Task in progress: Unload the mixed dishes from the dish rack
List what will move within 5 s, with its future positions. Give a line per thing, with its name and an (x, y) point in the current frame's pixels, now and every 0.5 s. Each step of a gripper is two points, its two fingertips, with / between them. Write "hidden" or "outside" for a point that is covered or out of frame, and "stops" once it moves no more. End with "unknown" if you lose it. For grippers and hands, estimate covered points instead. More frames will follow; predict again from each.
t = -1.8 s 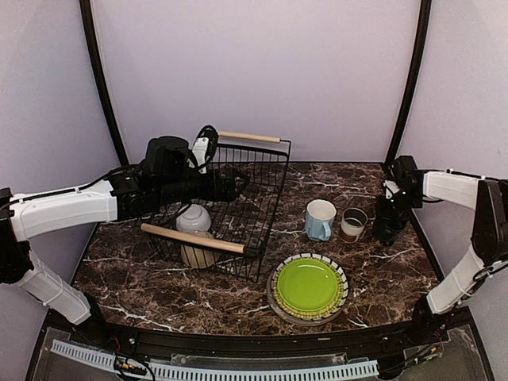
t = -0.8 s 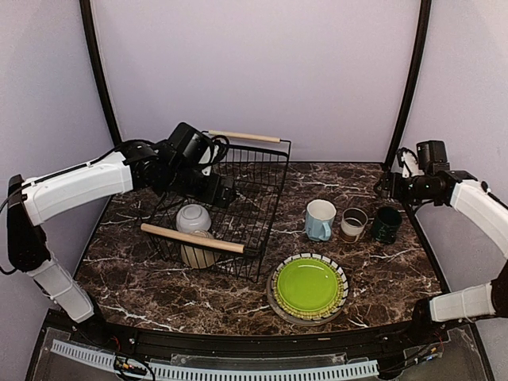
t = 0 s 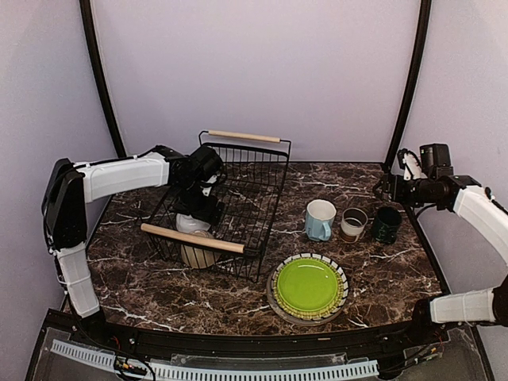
small white bowl: (193, 220) (198, 218) (203, 215) (199, 215) (200, 215) (209, 216) (227, 218) (225, 217) (232, 220) (239, 221) (240, 221)
robot's left gripper: (190, 213)/(217, 222) (203, 209)/(227, 215) (226, 210)/(249, 211) (206, 189)/(235, 192) (188, 203)/(216, 208) (194, 209)/(218, 213) (211, 213)/(235, 212) (206, 217)/(232, 213) (215, 217)/(237, 209) (225, 221)/(249, 215) (220, 222)/(245, 217)

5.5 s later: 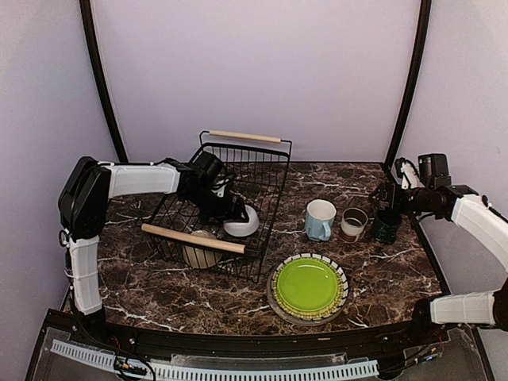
small white bowl: (241, 221) (242, 221) (242, 221) (243, 221) (246, 222) (246, 222) (248, 220) (250, 218) (248, 213) (245, 190) (248, 155)
robot's left gripper: (222, 224)/(247, 220) (220, 213)/(244, 205) (220, 224)/(244, 214) (223, 221)/(245, 211) (227, 222)/(252, 214) (228, 226)/(252, 214) (232, 222)/(250, 212) (234, 217)/(249, 210) (232, 216)/(247, 209) (226, 191)/(239, 182) (233, 160)/(238, 147)
robot's right gripper: (370, 197)/(393, 203) (370, 197)/(393, 203) (370, 196)/(393, 202) (369, 196)/(391, 202) (368, 197)/(391, 203) (368, 196)/(390, 203) (368, 196)/(390, 202) (367, 196)/(389, 203) (368, 194)/(390, 201) (366, 194)/(388, 201) (327, 163)/(339, 172)

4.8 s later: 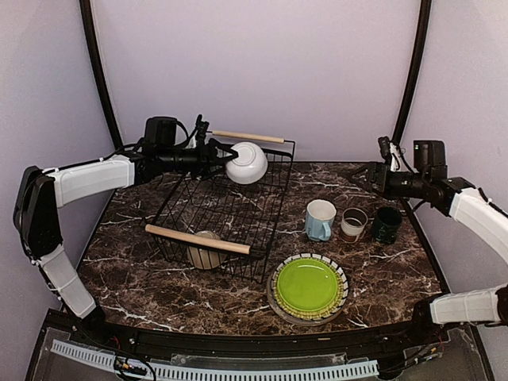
small white bowl: (246, 163) (253, 138) (259, 140) (266, 138) (295, 143) (334, 169) (362, 191) (360, 197) stops
beige floral bowl: (206, 250) (206, 250) (206, 250) (206, 250) (206, 250) (206, 250) (206, 250) (206, 250) (206, 250) (206, 250) (213, 239)
robot's left gripper: (229, 167)/(237, 156) (238, 148)/(237, 134) (247, 150)/(243, 135) (251, 150)/(246, 138) (242, 173)/(241, 153) (223, 183)/(235, 167) (221, 191)/(236, 176) (217, 194)/(236, 182) (201, 211)/(228, 212) (196, 231)/(211, 234) (206, 221)/(221, 224)
robot's right gripper: (347, 177)/(364, 184) (286, 149)/(287, 161) (270, 130)/(266, 137) (269, 128)/(268, 128) (299, 128)/(299, 129) (333, 160)/(334, 160) (349, 196)/(350, 195) (347, 202)/(350, 202) (339, 199)/(356, 196) (339, 181)/(363, 177) (338, 190)/(362, 185)

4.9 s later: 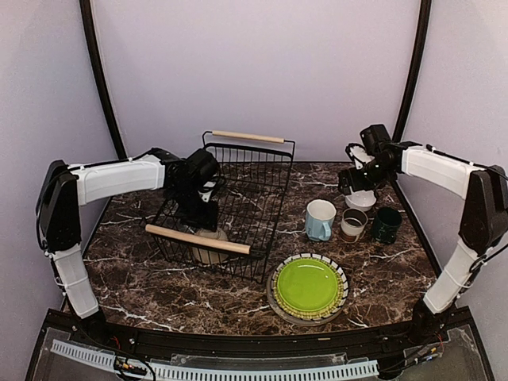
beige floral bowl: (210, 245) (221, 222) (221, 222) (222, 222) (236, 221) (242, 221) (246, 221) (249, 221) (252, 221) (254, 217) (257, 215)
robot's left gripper: (201, 227)/(215, 230) (217, 205)/(234, 208) (203, 207)/(231, 211) (203, 215)/(230, 214) (217, 219)/(240, 214) (235, 219)/(258, 213) (224, 224)/(246, 212) (230, 226)/(251, 213) (235, 225)/(253, 211) (239, 215)/(253, 205) (241, 211)/(259, 206)
robot's right gripper: (339, 189)/(363, 184) (336, 185)/(361, 180) (330, 188)/(356, 183) (329, 190)/(355, 185) (328, 191)/(355, 186) stops

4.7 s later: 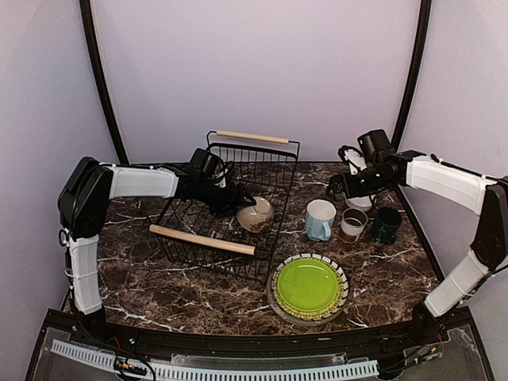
beige floral bowl: (256, 215) (257, 215) (258, 215) (260, 216) (262, 217) (255, 218) (250, 191) (257, 151) (259, 139) (263, 140) (268, 145)
robot's left gripper: (239, 213)/(255, 205) (242, 210)/(262, 207) (242, 210)/(264, 208) (246, 212)/(266, 209) (247, 213)/(267, 209) (237, 213)/(256, 207) (229, 192)/(244, 181) (240, 155)/(244, 137) (243, 150)/(241, 131) (249, 151)/(243, 131) (246, 158)/(241, 139)
robot's right gripper: (327, 194)/(353, 189) (326, 194)/(352, 189) (325, 194)/(351, 189) (325, 194)/(351, 189) (326, 192)/(352, 187) (326, 188)/(352, 184) (314, 177)/(337, 178) (292, 145)/(300, 157) (270, 140)/(265, 154) (270, 134)/(267, 137) (267, 132)/(265, 134)

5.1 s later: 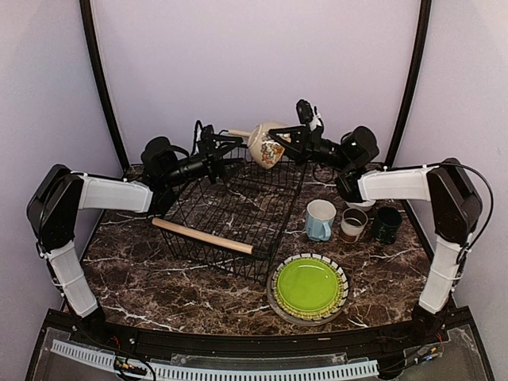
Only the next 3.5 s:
beige floral bowl: (268, 145) (335, 145) (361, 165) (362, 181) (361, 191) stops
robot's left gripper: (245, 161)/(241, 141) (221, 166)/(231, 150) (213, 175)/(228, 163) (201, 167)/(218, 155) (199, 168)/(217, 157) (184, 159)/(205, 150) (128, 132)/(152, 124) (83, 125)/(105, 113)
robot's right gripper: (271, 133)/(270, 134) (323, 136)/(324, 137) (350, 173)/(352, 172) (350, 189)/(352, 188) (348, 196)/(357, 192) (351, 160)/(378, 155) (397, 135)/(424, 128) (462, 117)/(485, 110)

